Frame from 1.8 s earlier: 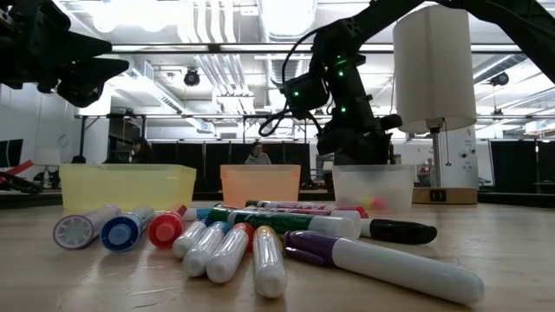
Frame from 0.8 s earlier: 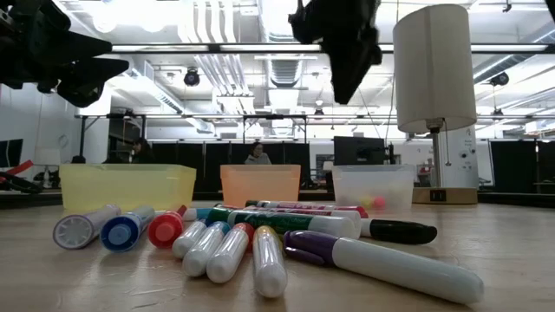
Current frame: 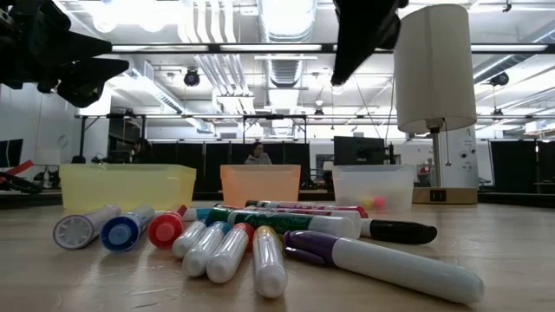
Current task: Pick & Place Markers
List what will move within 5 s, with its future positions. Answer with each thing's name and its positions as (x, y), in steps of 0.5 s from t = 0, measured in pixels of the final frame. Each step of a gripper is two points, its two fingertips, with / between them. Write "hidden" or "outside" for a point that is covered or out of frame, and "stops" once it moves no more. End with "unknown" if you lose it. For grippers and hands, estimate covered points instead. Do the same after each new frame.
pink dry-erase marker: (312, 211) (312, 211) (312, 211) (313, 211) (313, 202) (292, 162) (274, 140) (267, 153) hidden hidden hidden
black dry-erase marker: (283, 206) (283, 206) (283, 206) (284, 206) (291, 206) (296, 206) (302, 206) (309, 205) stops
robot's left gripper: (123, 72)/(109, 58) (124, 64)/(110, 49) (123, 64)/(110, 46) (123, 64)/(110, 45) (124, 62)/(110, 43) (124, 58)/(111, 39) (124, 59)/(111, 39) stops
robot's right gripper: (343, 79)/(343, 79) (336, 151)/(341, 154) (323, 181)/(331, 184) (343, 214)/(349, 215) (348, 226)/(351, 226) (319, 165)/(322, 167) (284, 144)/(289, 145) (274, 158)/(279, 159) (268, 160)/(280, 164) (281, 137)/(292, 144) (293, 144)/(305, 150)

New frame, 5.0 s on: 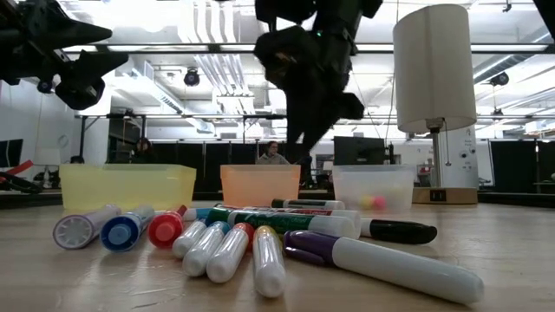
black dry-erase marker: (308, 205) (305, 204) (301, 202) (289, 186) (279, 161) (272, 157) hidden hidden hidden hidden hidden
robot's left gripper: (123, 63)/(111, 43) (123, 63)/(111, 42) (123, 63)/(111, 42) (123, 63)/(111, 42) (123, 63)/(111, 42) (123, 63)/(111, 43) (123, 65)/(111, 44) (123, 64)/(110, 42) (127, 51)/(116, 27) (164, 40)/(155, 17) (236, 50)/(231, 31)
robot's right gripper: (293, 144)/(305, 150) (315, 190)/(326, 192) (322, 211)/(331, 212) (292, 175)/(296, 178) (270, 143)/(274, 144) (277, 155)/(281, 157) (269, 168)/(278, 171) (260, 145)/(271, 151) (272, 115)/(278, 119) (301, 6)/(301, 14) outside

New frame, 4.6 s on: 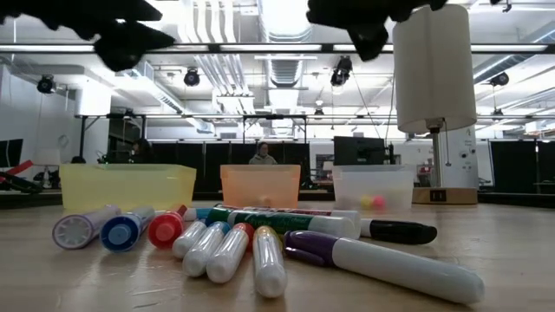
dark red dry-erase marker: (290, 219) (290, 219) (290, 219) (290, 219) (290, 219) (290, 219) (287, 210) (278, 191) (263, 163) (257, 157) (251, 152)
green dry-erase marker: (282, 224) (282, 224) (282, 224) (282, 224) (282, 224) (279, 225) (280, 225) (286, 224) (298, 222) stops
robot's left gripper: (173, 38)/(164, 16) (243, 60)/(238, 43) (284, 137)/(276, 129) (291, 191)/(279, 189) (288, 207)/(273, 209) (286, 211)/(273, 214) (286, 220)/(277, 223) (275, 192)/(272, 194) (262, 136)/(261, 138) (254, 114)/(255, 115) (255, 155)/(258, 155)
robot's right gripper: (310, 8)/(308, 17) outside outside stops

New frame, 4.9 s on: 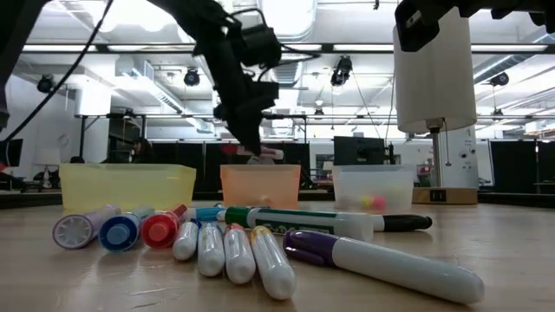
green dry-erase marker: (299, 222) (299, 222) (299, 222) (299, 222) (299, 222) (299, 222) (294, 208) (280, 174) (266, 140) (257, 133) (254, 167)
robot's left gripper: (252, 151)/(254, 151) (253, 169)/(258, 169) (261, 165)/(270, 162) (288, 133)/(288, 127) (290, 113)/(277, 104) (282, 199)/(264, 202) (280, 222)/(267, 228) (277, 169)/(274, 170) (257, 109)/(256, 111) (246, 140)/(249, 140) (247, 170)/(251, 170)

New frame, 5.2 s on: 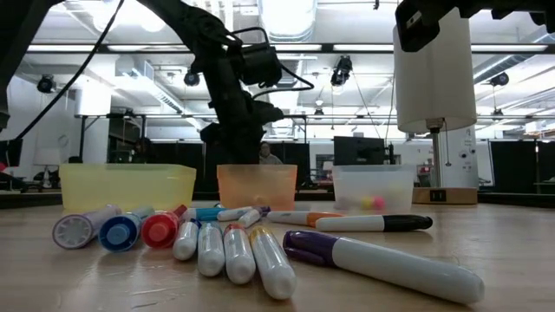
robot's left gripper: (248, 171)/(252, 171) (251, 170)/(259, 169) (257, 135)/(265, 131) (237, 69)/(242, 58) (197, 82)/(198, 67) (129, 100)/(125, 79) (103, 61)/(89, 16) outside outside outside outside

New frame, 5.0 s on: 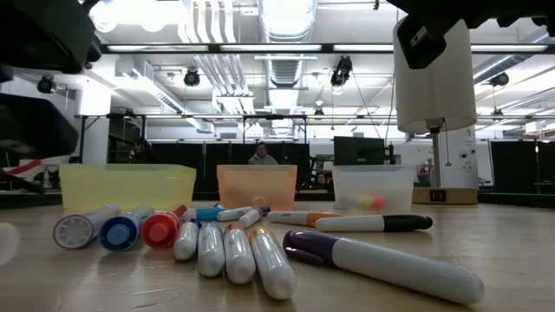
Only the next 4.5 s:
orange dry-erase marker: (5, 244) (158, 108) (229, 116) (255, 148) (262, 165) (264, 178) (265, 192) stops
robot's left gripper: outside (174, 82)/(170, 80) (234, 116)/(237, 116) (262, 145)/(266, 143) (260, 164)/(267, 162) (258, 148)/(267, 144) (222, 100)/(230, 92) (199, 96)/(202, 86) (187, 75)/(177, 62) (181, 88)/(159, 80)
robot's right gripper: outside outside outside outside outside outside (395, 2)/(389, 12) (397, 8)/(390, 17) stops

